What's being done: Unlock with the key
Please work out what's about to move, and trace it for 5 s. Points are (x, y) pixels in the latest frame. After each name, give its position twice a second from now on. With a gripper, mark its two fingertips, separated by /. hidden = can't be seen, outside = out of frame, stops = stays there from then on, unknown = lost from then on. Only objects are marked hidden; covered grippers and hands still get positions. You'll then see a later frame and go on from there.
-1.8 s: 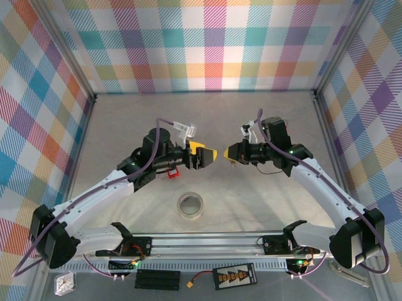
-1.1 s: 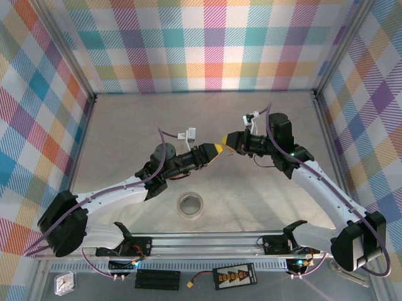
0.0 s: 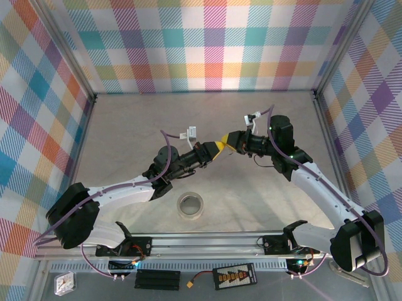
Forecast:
robot's left gripper: (224, 145)/(224, 145) (224, 144)/(224, 144) (222, 146)/(222, 146) (220, 146)/(220, 146) (219, 146)/(219, 146) (219, 146)/(219, 146) (220, 146)/(220, 146) (220, 146)/(220, 146) (220, 146)/(220, 146) (214, 149)/(217, 143) (171, 144)/(187, 146)
robot's right gripper: (222, 140)/(222, 141) (222, 140)/(223, 142) (220, 142)/(223, 146) (220, 143)/(224, 149) (224, 148)/(228, 154) (225, 148)/(227, 151) (225, 150)/(226, 152) (225, 150)/(226, 152) (225, 150)/(225, 150) (227, 152)/(227, 152) (234, 159)/(234, 159)

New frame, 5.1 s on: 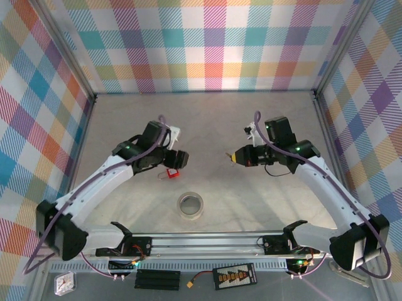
silver key with ring: (231, 157) (229, 159) (229, 160) (228, 162) (226, 165) (220, 173) (214, 181) (213, 180) (214, 181) (212, 179) (215, 176)
red padlock: (170, 174) (170, 174) (171, 172) (173, 170) (177, 169) (186, 174) (196, 179) (197, 180) (199, 181) (202, 179) (203, 175)
robot's left gripper: (169, 152)/(184, 158) (165, 167)/(173, 178) (168, 168)/(174, 179) (170, 170)/(173, 175) (178, 163)/(181, 168) (195, 172)/(195, 180) (198, 172)/(197, 180) (199, 173)/(199, 181) (201, 175)/(200, 183) (204, 180)/(203, 188) (205, 175)/(205, 182)
robot's right gripper: (234, 158)/(234, 158) (232, 160)/(233, 160) (232, 162)/(232, 162) (232, 162)/(232, 162) (228, 166)/(228, 166) (221, 173)/(221, 173) (217, 179)/(217, 179) (215, 178)/(215, 178) (215, 181)/(215, 181) (213, 184)/(213, 184) (214, 177)/(214, 178)

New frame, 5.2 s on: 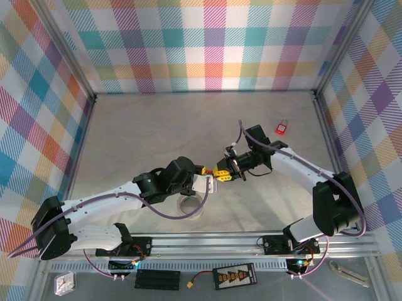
silver key with ring: (216, 175) (216, 182) (214, 183) (212, 184) (212, 184) (213, 181) (209, 120) (212, 117) (227, 140) hidden hidden
red padlock: (204, 174) (202, 180) (201, 182) (199, 184) (199, 184) (200, 181) (207, 130) (210, 127) (220, 144) hidden hidden
robot's left gripper: (205, 172)/(205, 180) (206, 179)/(205, 187) (202, 176)/(201, 184) (202, 179)/(200, 187) (202, 179)/(201, 187) (204, 176)/(203, 184) (206, 130)/(211, 135) (209, 128)/(214, 132) (218, 142)/(221, 148) (222, 143)/(225, 148) (233, 161)/(234, 168)
robot's right gripper: (214, 174)/(215, 176) (225, 162)/(232, 168) (223, 184)/(229, 174) (215, 183)/(217, 173) (212, 185)/(212, 180) (210, 186)/(211, 176) (220, 162)/(229, 151) (218, 158)/(229, 150) (245, 153)/(261, 151) (249, 156)/(264, 155) (250, 158)/(266, 157)

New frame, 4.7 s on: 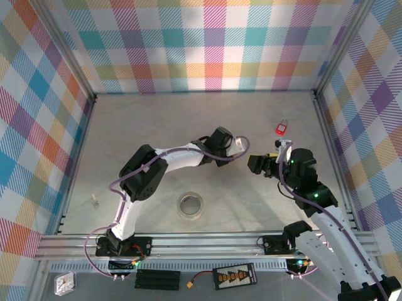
silver key with ring: hidden hidden (235, 181) (235, 181) (236, 181) (236, 181) (236, 176) (236, 173) stops
red padlock: hidden (226, 176) (225, 177) (224, 177) (224, 177) (226, 176) (230, 169) (233, 164) stops
robot's left gripper: (229, 150)/(231, 156) (232, 166)/(232, 172) (225, 166)/(223, 186) (194, 131)/(207, 151) (154, 137)/(176, 148) (141, 144)/(165, 153) (134, 145)/(159, 153) (135, 148)/(160, 153) (130, 152)/(155, 150) (116, 173)/(139, 161) (89, 196)/(105, 179)
robot's right gripper: (250, 156)/(265, 155) (251, 159)/(267, 159) (254, 156)/(271, 158) (238, 165)/(255, 166) (223, 182)/(235, 170) (221, 182)/(231, 171) (224, 173)/(230, 170) (228, 164)/(239, 164) (226, 152)/(243, 153) (227, 153)/(246, 152) (227, 156)/(245, 154)

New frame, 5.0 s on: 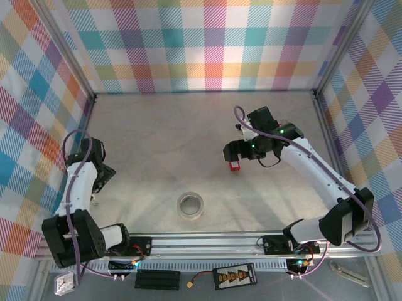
robot's left gripper: (89, 196)/(105, 179) (91, 200)/(106, 187) (94, 204)/(107, 189) (97, 201)/(107, 189) (110, 196)/(119, 184) (104, 194)/(116, 176) (98, 212)/(106, 195) (99, 209)/(105, 199) (104, 202)/(106, 200) (115, 196)/(115, 196) (110, 195)/(117, 184)

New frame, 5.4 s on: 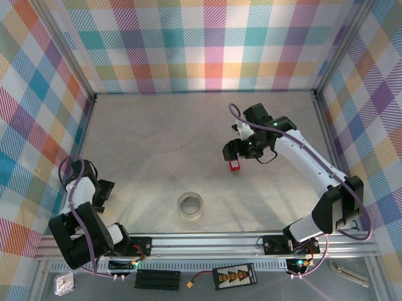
silver key with ring: hidden hidden hidden hidden hidden hidden hidden (210, 167) (218, 173) (221, 176) hidden
robot's left gripper: (103, 207)/(110, 191) (103, 206)/(108, 194) (107, 196)/(109, 195) (118, 192)/(118, 191) (142, 187)/(142, 187) (155, 179)/(156, 179) (189, 160)/(189, 160) (207, 167)/(207, 167) (218, 171)/(219, 171) (219, 178)/(219, 178) (222, 183)/(223, 184)
robot's right gripper: (226, 157)/(241, 156) (225, 159)/(240, 158) (225, 160)/(239, 158) (225, 159)/(238, 158) (226, 160)/(239, 159) (226, 158)/(239, 158) (215, 147)/(223, 150) (215, 149)/(222, 152) (224, 154)/(230, 157) (235, 159)/(242, 164) (243, 169)/(251, 174)

